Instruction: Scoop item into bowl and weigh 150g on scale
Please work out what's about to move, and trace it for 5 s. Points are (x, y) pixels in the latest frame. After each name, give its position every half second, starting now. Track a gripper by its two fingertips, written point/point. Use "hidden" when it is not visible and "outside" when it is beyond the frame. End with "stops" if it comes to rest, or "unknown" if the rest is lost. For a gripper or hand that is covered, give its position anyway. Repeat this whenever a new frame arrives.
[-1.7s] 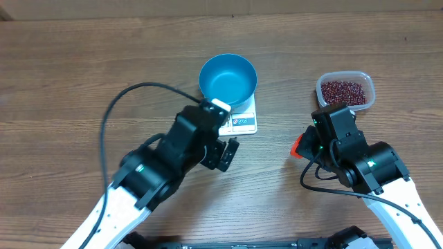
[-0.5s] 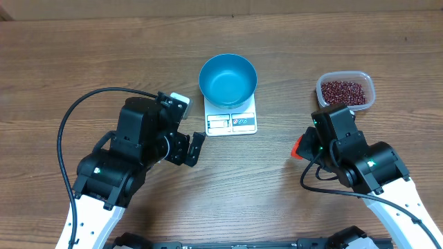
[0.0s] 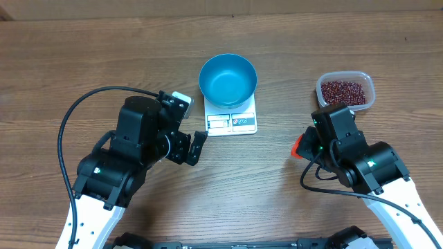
red measuring scoop: (300, 147) (299, 146) (298, 145) (298, 145) (298, 145) (298, 145) (298, 145) (298, 145) (297, 143) (298, 142) (314, 130)
robot's right gripper: (308, 143)/(308, 143) (306, 141)/(307, 141) (306, 142)/(306, 142) (306, 142)/(306, 142) (306, 142)/(306, 142) (306, 142)/(306, 142) (306, 142)/(306, 142) (306, 141)/(306, 141) (305, 140)/(305, 140) (305, 140)/(305, 140) (324, 122)/(324, 122)

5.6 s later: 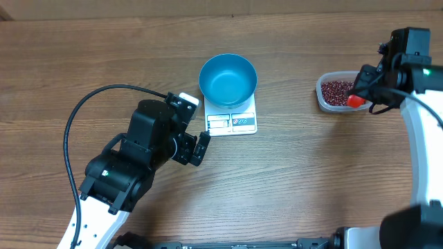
red measuring scoop: (357, 98) (359, 95) (359, 97) (359, 98) (356, 98) (353, 98) (347, 98) stops
robot's right gripper: (363, 89)/(363, 89) (363, 86)/(363, 86) (363, 88)/(364, 88) (362, 88)/(362, 88) (358, 90)/(358, 90) (352, 91)/(352, 91) (344, 91)/(344, 91) (347, 91)/(347, 91) (352, 91)/(352, 91) stops

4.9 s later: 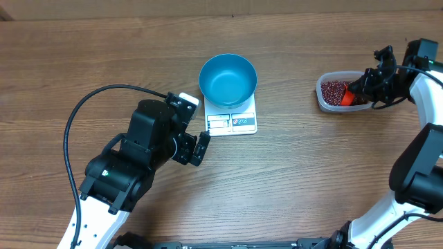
robot's right gripper: (350, 90)/(350, 90) (356, 96)/(356, 96) (355, 95)/(355, 95) (354, 95)/(354, 95) (356, 97)/(356, 97) (359, 96)/(359, 96) (362, 97)/(362, 97) (361, 95)/(361, 95) (369, 95)/(369, 95) (368, 92)/(368, 92) (367, 89)/(367, 89)

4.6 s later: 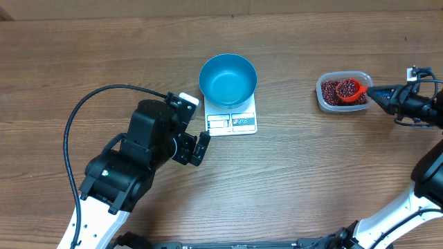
red measuring scoop: (352, 90) (344, 89) (337, 89) (315, 88) (287, 87) (273, 88) (264, 81) (259, 75) (252, 74) (241, 75) (239, 74)
robot's right gripper: (368, 91)/(368, 91) (367, 89)/(367, 89) (361, 91)/(361, 91) (329, 88)/(329, 88) (303, 87)/(303, 87) (290, 86)/(290, 86) (282, 77)/(282, 77) (278, 74)/(278, 74) (258, 72)/(258, 72) (253, 72)/(253, 72) (251, 71)/(251, 71)

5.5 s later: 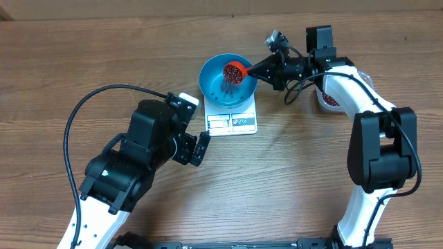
red measuring scoop: (237, 72) (236, 71) (246, 67) (239, 72) (244, 75) (245, 70) (239, 74) (239, 75) (251, 71) (266, 66) (281, 61)
robot's right gripper: (251, 71)/(251, 71) (249, 72)/(249, 72) (262, 68)/(262, 68) (252, 74)/(252, 74) (255, 75)/(255, 75) (257, 72)/(257, 72) (249, 76)/(249, 76) (249, 77)/(249, 77) (254, 65)/(254, 65) (283, 59)/(283, 59) (291, 67)/(291, 67)

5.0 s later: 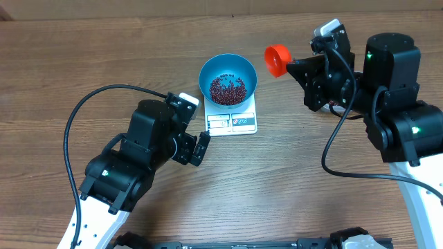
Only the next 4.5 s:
red measuring scoop: (281, 61) hidden hidden hidden (352, 93) (351, 94) (350, 94) (345, 96) (340, 97) (342, 96)
robot's right gripper: (291, 67)/(291, 67) (309, 68)/(309, 68) (339, 67)/(339, 67) (358, 73)/(358, 73) (355, 83)/(356, 83) (353, 85)/(353, 85) (352, 85)/(352, 85) (344, 88)/(344, 88) (336, 88)/(336, 88) (342, 89)/(342, 89)

